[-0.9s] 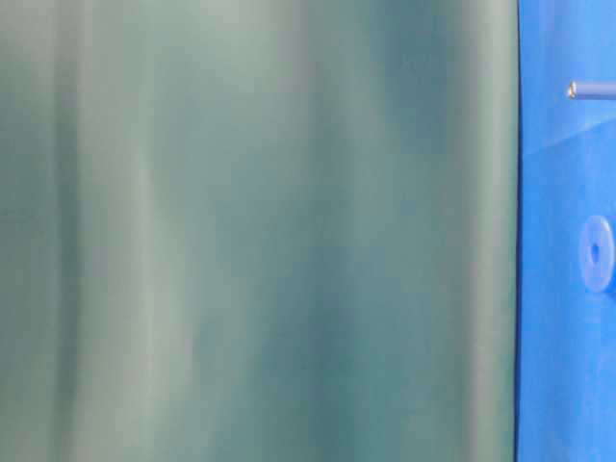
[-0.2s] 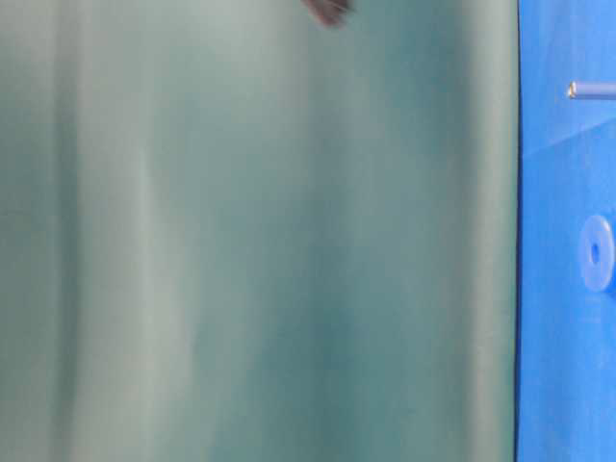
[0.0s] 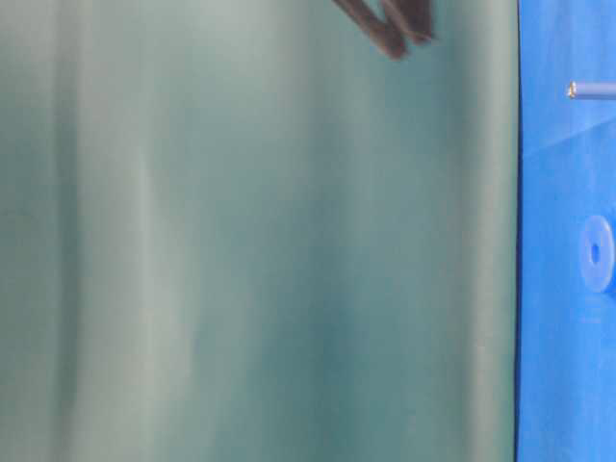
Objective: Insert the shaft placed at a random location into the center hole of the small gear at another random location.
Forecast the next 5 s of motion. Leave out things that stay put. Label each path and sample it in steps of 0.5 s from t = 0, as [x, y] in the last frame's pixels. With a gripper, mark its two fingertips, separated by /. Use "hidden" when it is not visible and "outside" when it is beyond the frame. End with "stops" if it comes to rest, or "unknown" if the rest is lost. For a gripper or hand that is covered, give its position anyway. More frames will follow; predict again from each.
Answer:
light blue shaft: [601, 90] [601, 90] [601, 90] [593, 95] [526, 110] [512, 195] [513, 249] [546, 260] [565, 261] [540, 260] [501, 258]
black robot gripper: [425, 40]/[398, 57] [575, 94]/[537, 91] [599, 106]/[569, 104] [572, 110]/[559, 109] [499, 123]/[491, 124] [484, 210]/[477, 211] [483, 265]/[477, 265] [516, 282]/[509, 282] [536, 288]/[527, 287] [511, 286]/[503, 285] [471, 279]/[464, 279]

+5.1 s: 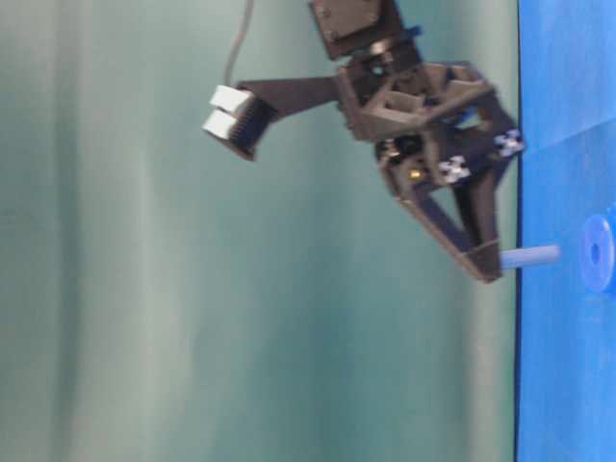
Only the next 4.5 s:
light blue shaft: [524, 257] [559, 255] [594, 252] [609, 255] stops
black robot gripper: [493, 279]/[486, 279] [532, 276]/[524, 276] [570, 273]/[563, 273] [588, 274]/[580, 274] [591, 276]/[565, 263] [540, 275]/[507, 253] [397, 261]/[391, 259] [414, 226]/[408, 224] [398, 134]/[385, 142] [386, 63]/[367, 78]

